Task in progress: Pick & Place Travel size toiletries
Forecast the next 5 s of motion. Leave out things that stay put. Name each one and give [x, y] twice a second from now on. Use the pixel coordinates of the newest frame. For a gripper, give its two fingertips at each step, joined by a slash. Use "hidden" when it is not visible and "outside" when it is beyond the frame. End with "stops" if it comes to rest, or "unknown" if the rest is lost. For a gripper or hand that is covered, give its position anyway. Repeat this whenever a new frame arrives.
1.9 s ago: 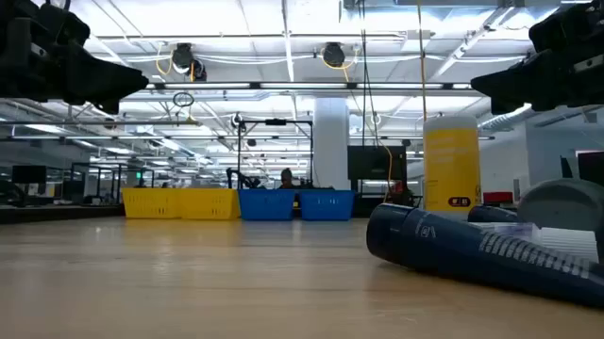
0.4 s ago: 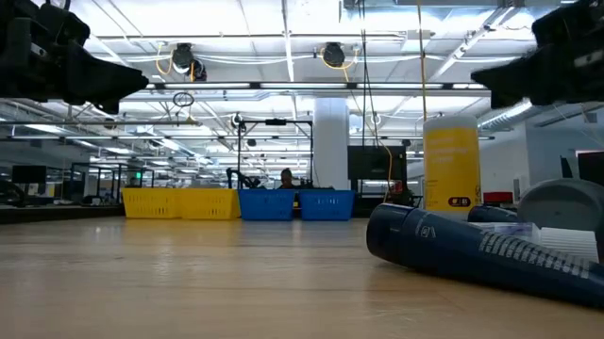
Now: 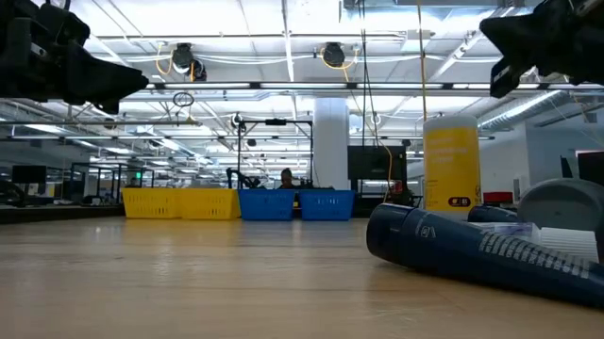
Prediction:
small dark blue tube: [501, 218] [501, 218] [501, 218] [501, 218] hidden [401, 115] [375, 104] [370, 100] [366, 102] [359, 110] [286, 116]
robot's left gripper: [150, 81]/[143, 76] [151, 81]/[145, 77] [151, 81]/[145, 72] [153, 70]/[147, 62] [154, 72]/[148, 64] [191, 67]/[186, 60] [328, 112]/[330, 106] [361, 127]/[378, 108] [365, 117]/[372, 111] [365, 125]/[367, 124] [286, 129]/[288, 129]
robot's right gripper: [480, 43]/[480, 44] [468, 126]/[463, 135] [486, 163]/[483, 171] [485, 211]/[486, 210] [495, 233]/[496, 230] [374, 130]/[376, 138] [339, 70]/[345, 73] [339, 68]/[346, 69] [339, 68]/[346, 69] [343, 52]/[350, 52] [385, 6]/[390, 5]

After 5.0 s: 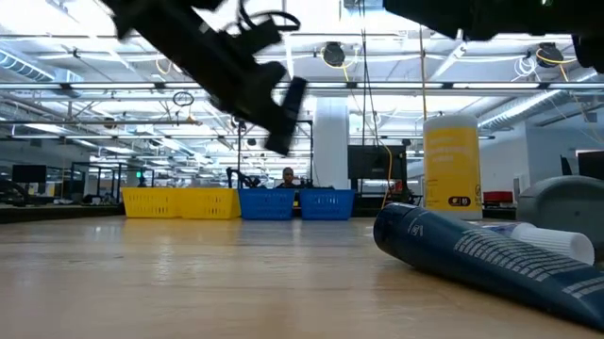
small dark blue tube: [286, 116] [177, 111] [171, 158] [172, 188] [168, 193] hidden hidden hidden hidden hidden hidden
robot's left gripper: [286, 129]/[288, 129] [175, 123]/[177, 124] [176, 176]/[178, 176] [170, 200]/[172, 200] [163, 203]/[166, 202] [159, 204]/[169, 201] [157, 189]/[167, 186] [248, 143]/[253, 137] [270, 44]/[268, 33] [319, 104]/[322, 98] [325, 121]/[328, 115]
robot's right gripper: [385, 6]/[390, 5] [387, 19]/[390, 20] [386, 21]/[390, 22] [386, 21]/[389, 24] [386, 23]/[389, 26] [386, 23]/[389, 26] [386, 26]/[388, 28] [377, 74]/[378, 71] [424, 91]/[407, 100] [445, 186]/[431, 200] [427, 217]/[414, 217]

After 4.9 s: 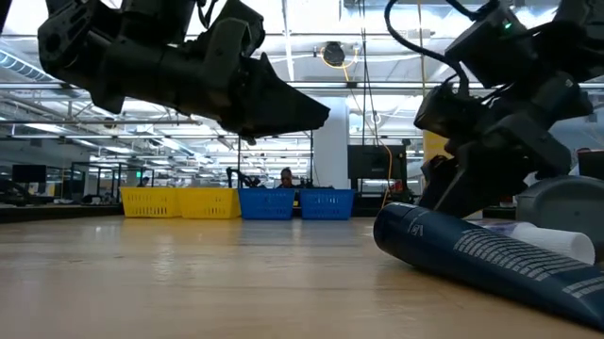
round black item in clear wrapper: hidden hidden [395, 196] [390, 186] [384, 177] [366, 145] [338, 125] [328, 161] [326, 176] [324, 187] [323, 191]
robot's left gripper: [326, 119]/[328, 112] [325, 125]/[329, 117] [325, 130]/[330, 121] [337, 160]/[350, 128] [370, 162]/[378, 146] [368, 149]/[370, 146] [335, 113]/[335, 113] [322, 159]/[323, 162] [328, 168]/[328, 169] [325, 174]/[325, 175] [316, 178]/[313, 184]
robot's right gripper: [429, 216]/[414, 216] [428, 227]/[423, 226] [378, 156]/[378, 156] [377, 130]/[377, 130] [377, 130]/[377, 130] [395, 93]/[393, 93] [432, 71]/[424, 73] [434, 79]/[427, 82] stops

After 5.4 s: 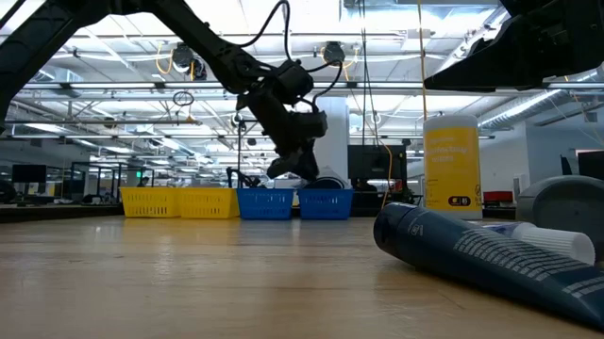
robot's left gripper: [319, 175]/[316, 181] [325, 169]/[325, 169] [311, 183]/[311, 184] [325, 174]/[322, 177] [312, 159]/[305, 176] [308, 172]/[308, 176] [326, 95]/[326, 95] [300, 73]/[300, 73] [304, 75]/[304, 75] stops
robot's right gripper: [434, 78]/[427, 81] [434, 78]/[427, 81] [434, 79]/[428, 83] [434, 80]/[428, 83] [434, 80]/[428, 84] [433, 83]/[427, 86] [445, 119]/[437, 119] outside/[555, 165] outside outside outside

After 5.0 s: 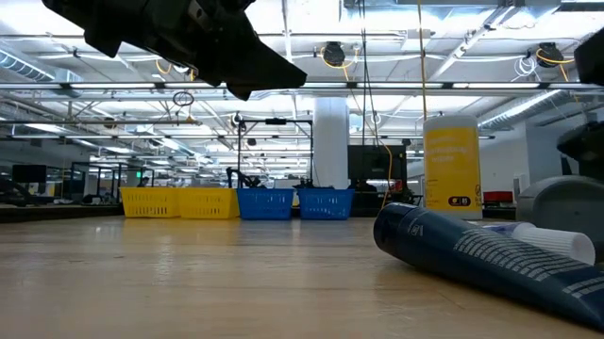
small white tube: hidden hidden hidden [517, 108] [451, 34] [442, 32] [442, 33] [441, 34] [358, 84] [275, 134] [230, 166]
robot's left gripper: [306, 79]/[306, 79] [306, 79]/[306, 79] [306, 79]/[306, 78] [337, 56]/[337, 55] [392, 1]/outside [407, 1]/outside [414, 8]/outside [421, 0]/outside [404, 36]/[404, 36] [266, 114]/[266, 114] [229, 168]/[229, 168]
robot's right gripper: outside outside outside [492, 89]/[490, 89] [442, 20]/[441, 20] [439, 22]/[438, 22] [439, 21]/[438, 22] [438, 23]/[437, 24] [440, 52]/[437, 52] [447, 69]/[440, 65] [447, 70]/[440, 67]

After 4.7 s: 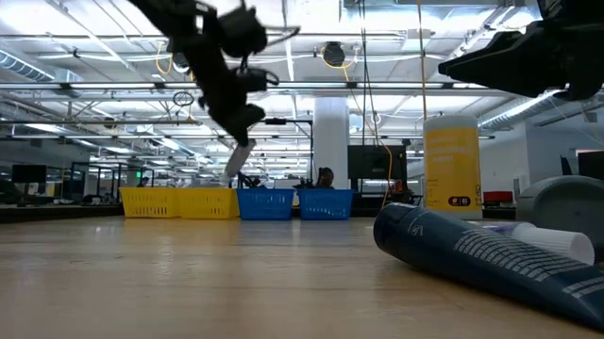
small white tube: [242, 153] [223, 175] hidden hidden hidden hidden hidden hidden hidden hidden hidden
large dark blue tube: [493, 262] [493, 262] [493, 262] [493, 262] [493, 262] [493, 262] [492, 262] [480, 266] [468, 270] stops
toothpaste tube with white ribbed cap: [528, 242] [528, 242] [528, 242] [528, 242] [528, 242] [528, 242] [525, 242] [514, 242] [503, 243] [500, 242] [496, 242]
gray bottle: [571, 215] [571, 215] [571, 215] [571, 215] [571, 215] [571, 215] [558, 216] [550, 218] [543, 219] [531, 217] [520, 214]
robot's left gripper: [247, 146]/[247, 146] [226, 171]/[226, 171] [218, 194]/[219, 194] [218, 177]/[227, 173] [286, 124]/[292, 119] [324, 89]/[329, 83] [326, 122]/[333, 115] [326, 122]/[333, 115] [326, 122]/[333, 115] [326, 122]/[333, 115] [325, 127]/[332, 121]
robot's right gripper: [446, 69]/[440, 65] [446, 70]/[440, 67] [446, 70]/[440, 67] [446, 71]/[440, 68] [467, 90]/[446, 92] [583, 143]/[491, 166] [570, 228]/[480, 227] [541, 238]/[473, 235] [488, 231]/[455, 225] [571, 99]/[469, 138] [582, 223]/[452, 224]

